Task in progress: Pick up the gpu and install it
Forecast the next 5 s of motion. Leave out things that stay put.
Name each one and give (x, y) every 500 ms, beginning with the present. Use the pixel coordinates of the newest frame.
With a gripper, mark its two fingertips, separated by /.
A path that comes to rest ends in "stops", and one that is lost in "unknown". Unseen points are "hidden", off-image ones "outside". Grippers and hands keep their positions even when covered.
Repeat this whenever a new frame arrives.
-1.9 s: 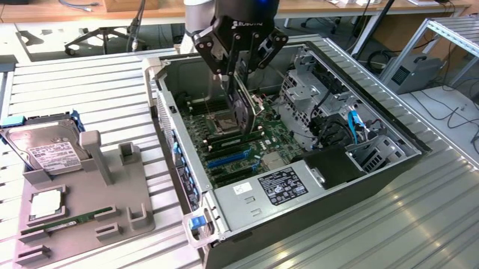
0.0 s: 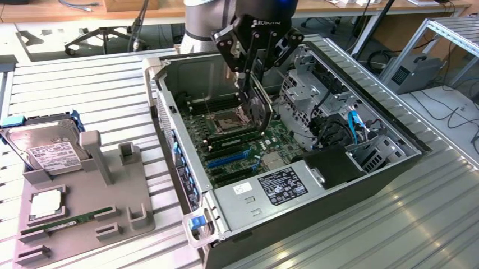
graphics card with black fan: (253, 98) (256, 96) (259, 95) (263, 94) (266, 92) (269, 92) (272, 91) (275, 91) (277, 91) stops
gripper: (254, 86)/(245, 88) (258, 86)/(249, 87) (261, 85)/(252, 86) (264, 84)/(255, 86) (268, 84)/(259, 85) (271, 83)/(262, 85) (274, 83)/(265, 84) (278, 82)/(269, 83) (280, 81)/(272, 83) (283, 81)/(274, 82) (285, 81)/(276, 82)

